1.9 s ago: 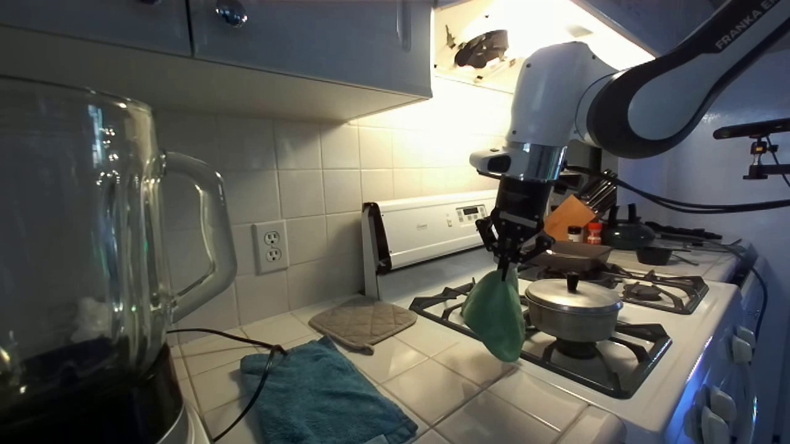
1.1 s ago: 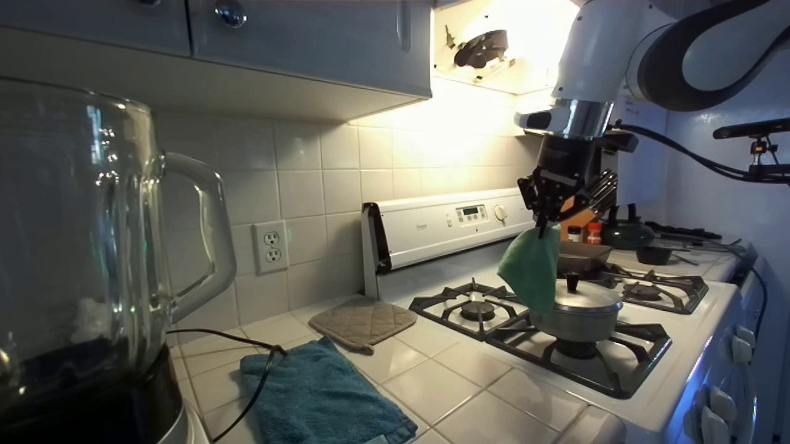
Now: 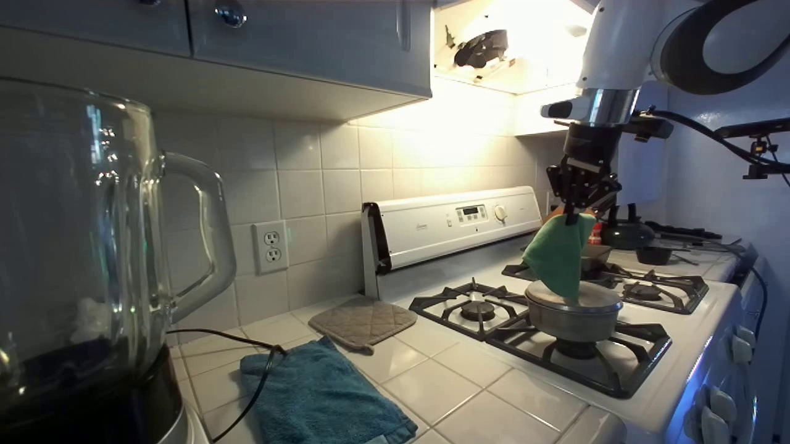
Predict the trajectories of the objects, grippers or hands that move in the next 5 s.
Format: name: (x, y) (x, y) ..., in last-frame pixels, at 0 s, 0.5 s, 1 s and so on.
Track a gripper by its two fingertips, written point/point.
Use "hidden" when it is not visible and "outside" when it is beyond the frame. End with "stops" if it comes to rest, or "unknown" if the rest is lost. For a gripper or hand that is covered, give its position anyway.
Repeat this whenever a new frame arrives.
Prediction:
green cloth: (558, 254) (576, 249) (578, 257) (577, 266) (568, 268) (564, 268) (567, 273) (569, 279) stops
gripper: (567, 223)/(568, 224) (582, 220)/(584, 220) (584, 226)/(586, 227) (577, 238)/(579, 239) (566, 240)/(567, 240) (564, 240)/(566, 241) (561, 239)/(570, 243) (551, 230)/(578, 244) (549, 241)/(588, 258) (549, 259)/(590, 275) (554, 273)/(586, 286)

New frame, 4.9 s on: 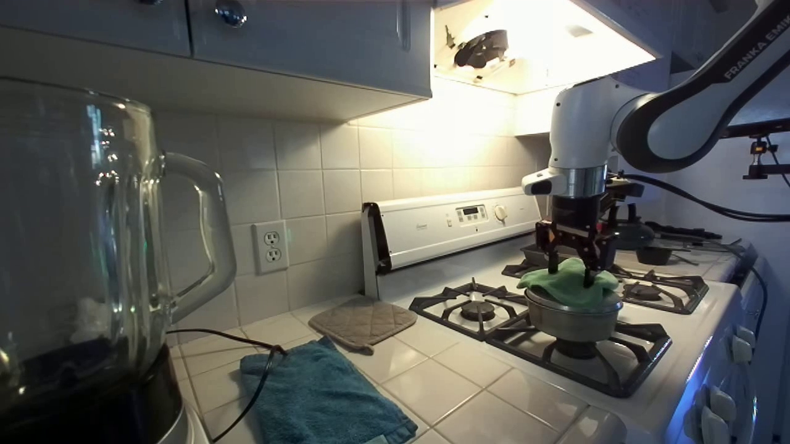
green cloth: (569, 281) (569, 282) (569, 282) (562, 273) (555, 266) (543, 270) (530, 295) (517, 324) (507, 358) (486, 385) (478, 391)
metal pot lid with black knob: (573, 294) (571, 294) (569, 294) (564, 286) (558, 281) (550, 287) (539, 311) (527, 339) (517, 374) (496, 404) (486, 409)
gripper: (553, 271)/(587, 285) (563, 281)/(576, 286) (563, 281)/(575, 286) (557, 271)/(569, 276) (552, 262)/(564, 267) (541, 265)/(556, 270) (526, 284)/(542, 288) (511, 314)/(529, 317) (500, 347)/(519, 350) (479, 374)/(498, 378) (465, 379)/(493, 385)

